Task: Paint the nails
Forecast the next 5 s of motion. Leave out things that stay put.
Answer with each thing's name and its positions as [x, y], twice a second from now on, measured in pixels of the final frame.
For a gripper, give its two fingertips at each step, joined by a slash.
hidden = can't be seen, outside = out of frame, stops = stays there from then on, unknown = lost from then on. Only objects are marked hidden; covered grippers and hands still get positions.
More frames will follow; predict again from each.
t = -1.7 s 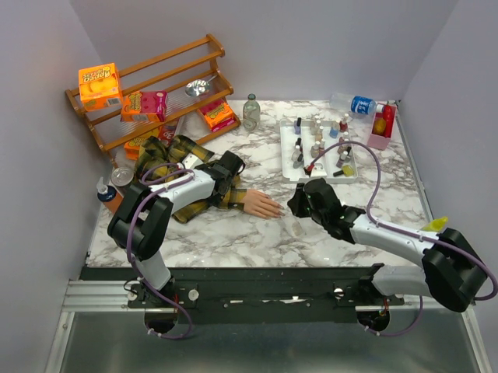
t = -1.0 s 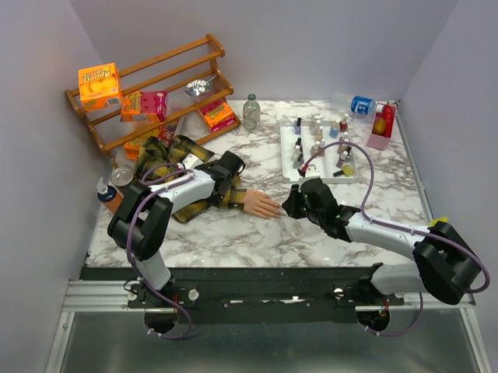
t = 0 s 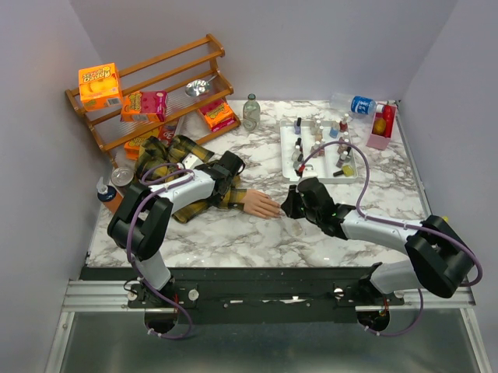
nail polish brush cap: [282, 209] [284, 209] [284, 209] [285, 209] [286, 210] [288, 210] [290, 206] [290, 198] [287, 195] [286, 198] [285, 200]
robot's right gripper: [283, 205]/[286, 205] [284, 205]/[286, 205] [285, 205]/[287, 205] [285, 205]/[288, 205] [286, 206]/[289, 206] [288, 207]/[290, 207] [292, 201]/[294, 201] [290, 193]/[293, 192] [287, 191]/[289, 191] [287, 195]/[289, 194] [285, 197]/[287, 197]

